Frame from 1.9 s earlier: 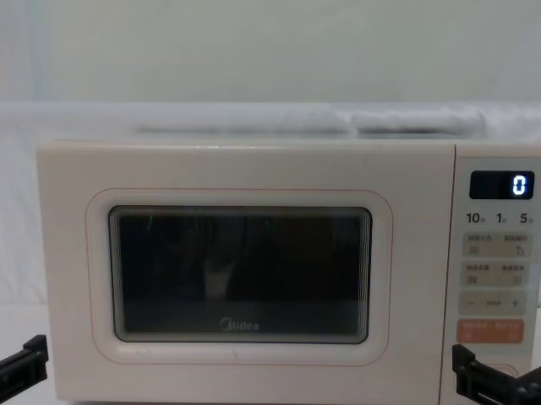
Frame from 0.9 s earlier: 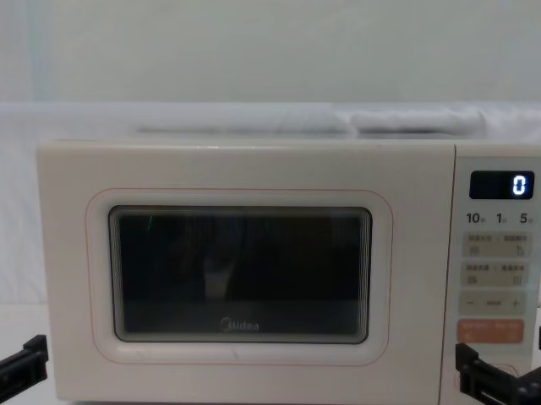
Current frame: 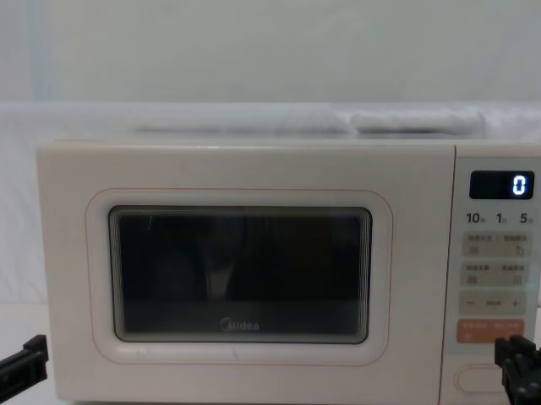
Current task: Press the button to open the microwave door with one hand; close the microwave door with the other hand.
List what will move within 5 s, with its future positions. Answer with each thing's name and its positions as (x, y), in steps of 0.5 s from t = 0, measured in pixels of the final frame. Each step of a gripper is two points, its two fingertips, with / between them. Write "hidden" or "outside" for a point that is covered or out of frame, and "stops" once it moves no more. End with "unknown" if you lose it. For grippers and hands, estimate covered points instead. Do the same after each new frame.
right gripper: (500, 350)/(515, 348) (504, 353)/(517, 350) (508, 355)/(520, 353) (524, 365)/(535, 364) (501, 378)/(510, 376) (490, 386)/(499, 384) (488, 384)/(496, 383) (485, 383)/(494, 382) (482, 381)/(491, 381) (478, 377)/(489, 376) (471, 375)/(481, 374)

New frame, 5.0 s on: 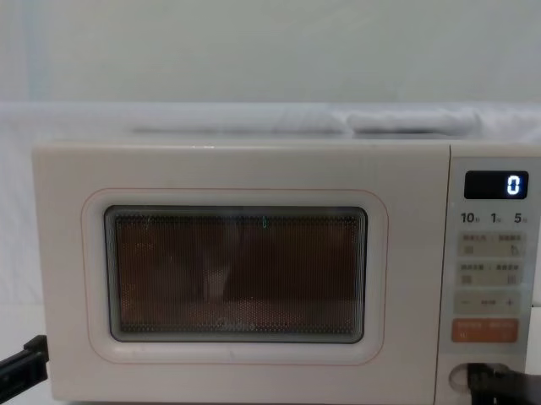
microwave door with dark window: (242, 274) (225, 292) (74, 292) (35, 291) stops
right gripper: (471, 375)/(481, 374) (462, 375)/(473, 374) (472, 374)/(482, 373) (494, 381)/(504, 380) outside outside outside outside outside outside outside

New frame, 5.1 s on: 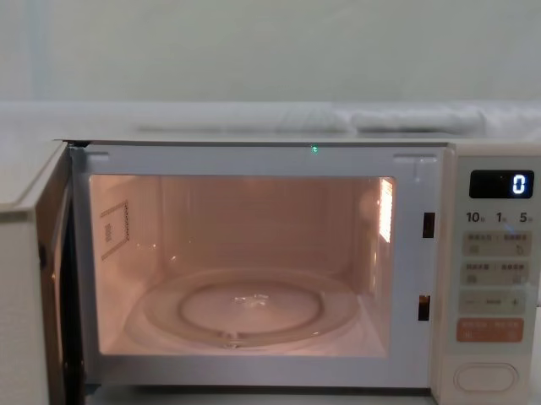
microwave door with dark window: (35, 291) (35, 291) (35, 291) (35, 291) (35, 291) (35, 291) (35, 291) (35, 291) (35, 291) (97, 295) (223, 297)

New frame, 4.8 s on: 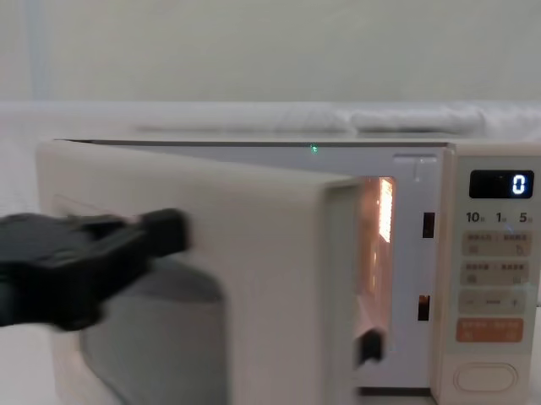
microwave door with dark window: (191, 302) (239, 291) (253, 284) (256, 281) (255, 277) (252, 275) (251, 273) stops
left gripper: (174, 224)/(184, 230) (302, 210)/(312, 214) (365, 201)/(377, 204) (389, 194)/(401, 197) (380, 196)/(391, 200) (390, 187)/(401, 191) (396, 182)/(407, 185) (395, 180)/(406, 183) (397, 177)/(408, 180) (398, 174)/(409, 176) (399, 168)/(410, 170)

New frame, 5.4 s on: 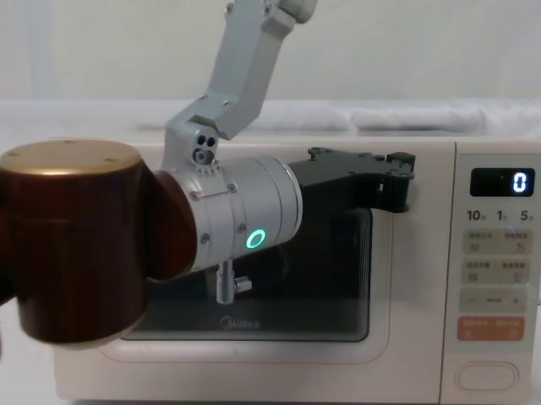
left gripper: (401, 163)/(412, 165) (349, 168)/(360, 172) (188, 214)/(195, 217) (0, 269)/(2, 273) outside outside outside outside outside outside outside

